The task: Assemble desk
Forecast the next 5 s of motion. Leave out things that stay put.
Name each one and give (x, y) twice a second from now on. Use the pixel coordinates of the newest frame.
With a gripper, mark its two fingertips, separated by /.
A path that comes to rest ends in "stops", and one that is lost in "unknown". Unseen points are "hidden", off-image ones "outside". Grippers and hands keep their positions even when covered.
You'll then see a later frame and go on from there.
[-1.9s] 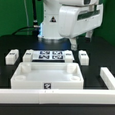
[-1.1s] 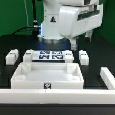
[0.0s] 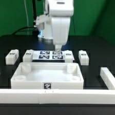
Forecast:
white square tabletop: (48, 76) (48, 76) (48, 76) (48, 76) (47, 76) (51, 77) (66, 79) (72, 80) (74, 80) stops
gripper: (56, 53)/(55, 46) (48, 61)/(48, 56) (50, 68)/(50, 62) (50, 68)/(51, 63) (50, 66)/(50, 65) (50, 66)/(50, 65) (65, 70)/(64, 70) (72, 70)/(72, 70) (73, 73)/(71, 68) (73, 74)/(71, 67) (76, 65)/(76, 58)

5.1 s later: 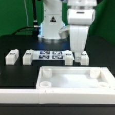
gripper: (79, 60)/(80, 54) (82, 54)/(88, 50) (82, 54)/(97, 51) (84, 55)/(101, 53) (79, 54)/(96, 52) (80, 56)/(97, 54) (80, 55)/(97, 55) (81, 56)/(97, 56) (80, 59)/(96, 60) (79, 60)/(95, 60) (82, 60)/(92, 61)

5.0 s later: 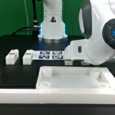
white table leg: (85, 58) (86, 58) (87, 52) (88, 46) (91, 41) (95, 38) (98, 35) (103, 38) (100, 38) (98, 41) (102, 50)
gripper: (82, 60)/(92, 61) (84, 60)/(91, 61) (84, 57)/(91, 57) (86, 39)/(95, 39) (89, 37)/(98, 37) (93, 29)/(102, 28) (96, 21)/(106, 20) (100, 21)/(111, 20) (93, 19)/(104, 19) (93, 19)/(103, 19) (98, 32)/(108, 31)

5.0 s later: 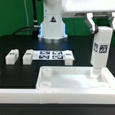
white table leg: (102, 50) (104, 56) (107, 62) (109, 63) (111, 62) (110, 62) (110, 62) (109, 62) (107, 64) (108, 66) (108, 66)
gripper: (98, 32)/(108, 31) (101, 38)/(112, 37) (105, 45)/outside (107, 46)/outside (108, 46)/outside (107, 46)/outside (108, 45)/outside (106, 45)/outside (104, 48)/(114, 48) (106, 51)/outside (100, 51)/outside

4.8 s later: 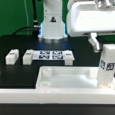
white table leg: (108, 66) (108, 66) (108, 66) (108, 66) (108, 66) (107, 66) (107, 66) (106, 66) (105, 66) (104, 66) (104, 66)
gripper: (103, 51)/outside (99, 51)/outside (97, 48)/outside (102, 50)/outside (98, 58)/outside (105, 57)/outside (103, 57)/outside (103, 55)/(111, 57) (109, 54)/(112, 57) (103, 53)/outside (100, 57)/outside

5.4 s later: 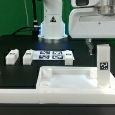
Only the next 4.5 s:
white table leg: (104, 66) (107, 66) (106, 66) (106, 66) (106, 66) (106, 66) (106, 66) stops
gripper: (97, 55)/outside (104, 55)/outside (105, 55)/(114, 57) (108, 55)/(114, 58) (97, 55)/outside (94, 56)/outside (100, 57)/outside (104, 57)/outside (111, 58)/outside (105, 56)/outside

